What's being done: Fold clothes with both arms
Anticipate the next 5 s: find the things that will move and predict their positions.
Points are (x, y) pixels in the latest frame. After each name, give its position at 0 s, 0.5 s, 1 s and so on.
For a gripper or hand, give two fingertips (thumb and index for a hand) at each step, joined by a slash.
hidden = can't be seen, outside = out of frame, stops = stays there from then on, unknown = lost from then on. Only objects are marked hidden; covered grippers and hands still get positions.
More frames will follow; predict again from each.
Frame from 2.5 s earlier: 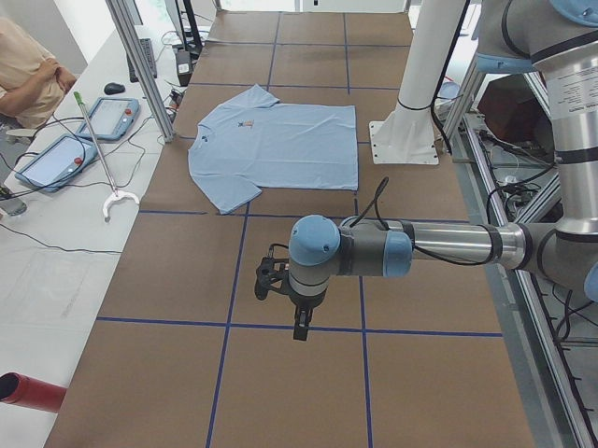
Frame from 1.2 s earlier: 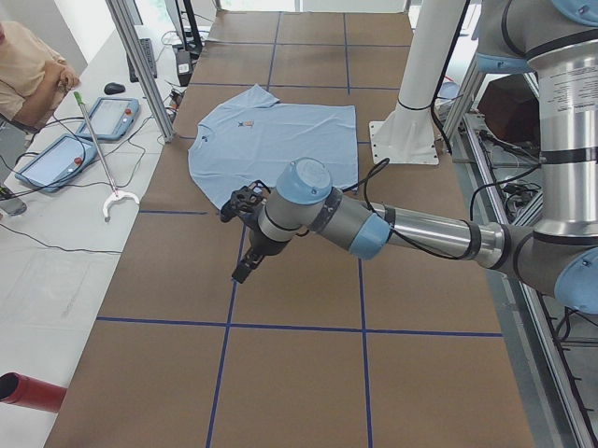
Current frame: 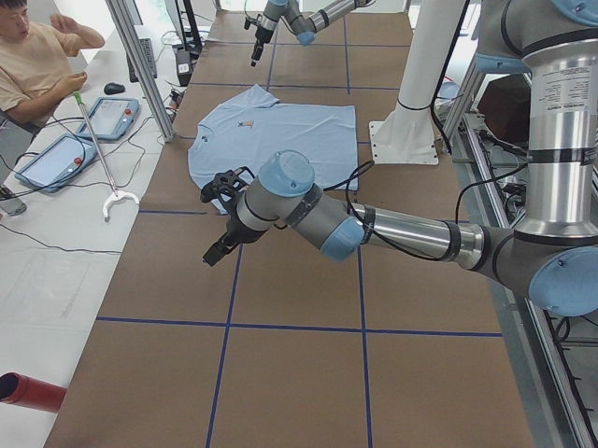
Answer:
human hand on the left: (58, 22)/(50, 17) (54, 20)/(48, 14) (50, 19)/(45, 11) (50, 19)/(45, 12) (51, 19)/(45, 12) (52, 19)/(46, 11) (52, 18)/(47, 9) (52, 18)/(47, 9) (52, 18)/(46, 9) (49, 19)/(44, 9) (46, 19)/(42, 9)
robot's left gripper: (212, 261)/(238, 239) (212, 261)/(239, 239) (212, 261)/(239, 239) (212, 261)/(239, 239) (213, 260)/(239, 238) (214, 260)/(241, 238) (215, 261)/(242, 239) (215, 261)/(241, 239) (208, 246)/(234, 224) (204, 217)/(226, 197) (203, 207)/(215, 188)
robot's right gripper: (253, 68)/(254, 62) (255, 86)/(256, 80) (256, 88)/(257, 83) (256, 86)/(256, 86) (251, 87)/(251, 87) (244, 99)/(244, 99) (248, 114)/(248, 114) (246, 120)/(247, 116) (234, 111)/(240, 100) (229, 72)/(233, 62) (239, 40)/(238, 31)

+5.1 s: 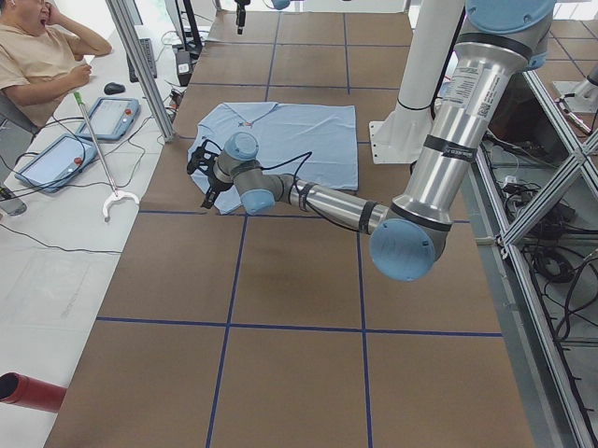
human hand on the left: (46, 20)/(41, 9) (47, 19)/(42, 9) (48, 19)/(43, 8) (48, 19)/(43, 10) (49, 19)/(44, 12) (50, 20)/(44, 12) (48, 19)/(42, 11) (41, 15)/(33, 4) (39, 15)/(30, 3) stops
robot's left gripper: (205, 205)/(214, 189) (211, 209)/(215, 198) (218, 209)/(221, 201) (219, 211)/(222, 204) (224, 209)/(225, 206) (225, 200)/(225, 200) (223, 172)/(223, 171) (231, 155)/(231, 154) (235, 152)/(235, 151) (240, 149)/(246, 134) (258, 146)/(265, 129)
robot's right gripper: (241, 36)/(239, 28) (245, 28)/(243, 20) (247, 28)/(245, 20) (247, 28)/(245, 21) (247, 29)/(245, 21) (247, 29)/(245, 21) (247, 28)/(245, 21) (247, 29)/(246, 21) (247, 29)/(246, 21) (251, 37)/(251, 30) (275, 55)/(278, 48)

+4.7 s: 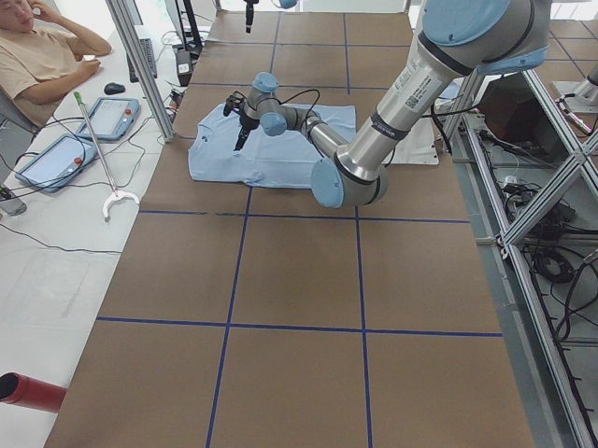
human hand on the left: (36, 15)/(26, 3) (35, 15)/(26, 3) (34, 15)/(25, 4) (34, 15)/(26, 4) (36, 16)/(27, 5) (42, 22)/(35, 15) stops
robot's left gripper: (244, 147)/(252, 131) (270, 149)/(276, 131) (301, 161)/(305, 141) (327, 181)/(326, 164) (341, 188)/(339, 175) (352, 188)/(350, 176) (354, 189)/(351, 178) (354, 190)/(351, 179) (353, 189)/(352, 182) (352, 184)/(352, 184) (353, 176)/(353, 176)
robot's right gripper: (257, 45)/(258, 38) (287, 59)/(290, 53) (316, 76)/(322, 71) (330, 86)/(337, 82) (331, 86)/(338, 82) (331, 86)/(338, 83) (331, 87)/(338, 83) (332, 87)/(338, 83) (332, 87)/(338, 83) (334, 89)/(340, 85) (339, 99)/(345, 96)

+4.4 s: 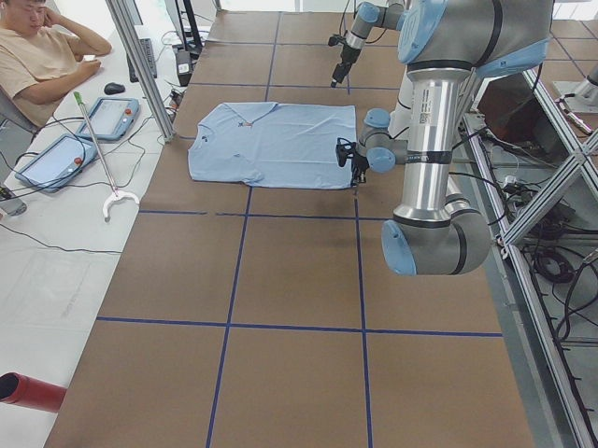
light blue T-shirt: (273, 145) (273, 144) (273, 143) (273, 143) (273, 143) (273, 143) (273, 143) (273, 143) (278, 142) (284, 140) (289, 139)
robot's left gripper: (353, 186)/(352, 183) (353, 178)/(353, 178) (354, 169)/(354, 168) (354, 168)/(354, 167) (354, 168)/(354, 167) (354, 167)/(354, 167) (354, 167)/(354, 167) (354, 166)/(354, 165) (362, 147)/(362, 147) (374, 122)/(374, 121) (336, 118)/(336, 118)
robot's right gripper: (333, 88)/(339, 84) (338, 97)/(344, 94) (341, 107)/(346, 103) (345, 110)/(350, 105) (348, 110)/(354, 105) (349, 111)/(354, 106) (350, 110)/(353, 107) (351, 105)/(352, 105) (361, 81)/(362, 81) (363, 60)/(364, 60) (343, 52)/(343, 52)

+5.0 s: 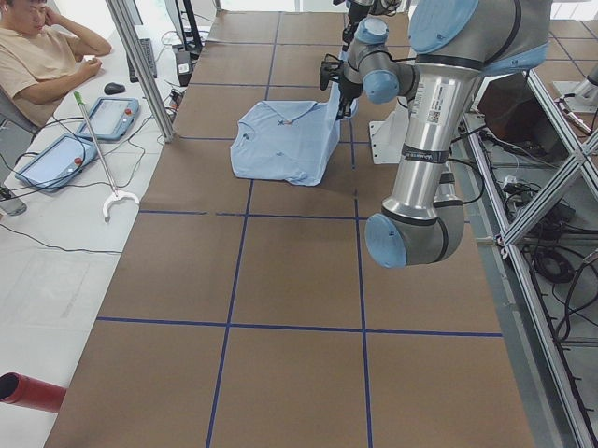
light blue T-shirt: (290, 139) (284, 139) (279, 140) stops
robot's left gripper: (340, 118)/(340, 118) (299, 123)/(299, 123) (266, 137)/(266, 137) (243, 157)/(243, 156) (238, 168)/(238, 168) (238, 171)/(238, 171) (247, 170)/(253, 156) (281, 175)/(287, 157) (297, 183)/(300, 169) (306, 184)/(308, 175) (306, 186)/(308, 178)
robot's right gripper: (345, 52)/(345, 52) (318, 54)/(318, 54) (288, 68)/(288, 68) (270, 82)/(270, 82) (265, 93)/(265, 93) (265, 95)/(266, 94) (259, 92)/(266, 86) stops

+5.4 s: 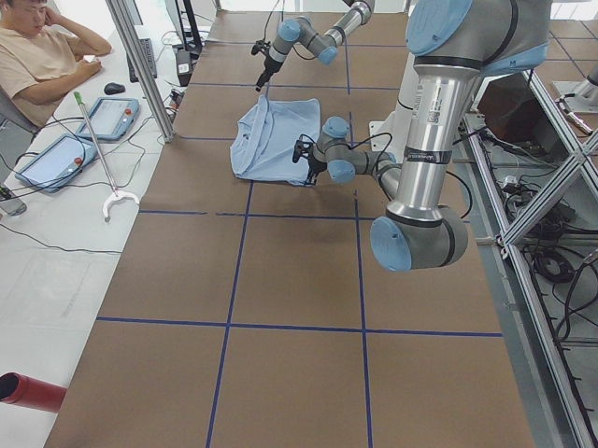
light blue T-shirt: (276, 142) (264, 150) (253, 159) (241, 168) (240, 169) (239, 170) (239, 170) (240, 169) (252, 161) (264, 153) (275, 146)
human hand on the right: (90, 61)/(99, 59) (90, 61)/(99, 59) (90, 61)/(100, 60) (90, 61)/(100, 61) (90, 61)/(100, 61) (90, 61)/(100, 61) (90, 61)/(100, 61) (89, 60)/(99, 60) (78, 51)/(88, 52) (68, 42)/(77, 45) (58, 35)/(67, 38)
robot's left gripper: (307, 184)/(307, 183) (296, 190)/(296, 190) (238, 202)/(238, 202) (191, 203)/(191, 203) (185, 196)/(194, 185) (193, 183)/(206, 169) (196, 183)/(209, 168) (200, 185)/(212, 170) (203, 187)/(214, 171) (207, 184)/(218, 169) (208, 182)/(219, 166)
robot's right gripper: (258, 92)/(266, 83) (258, 92)/(266, 83) (258, 92)/(266, 83) (257, 92)/(266, 83) (257, 102)/(264, 94) (255, 120)/(263, 114) (262, 132)/(269, 126) (266, 136)/(272, 131) (269, 134)/(269, 134) (276, 125)/(277, 125) (310, 116)/(311, 116)

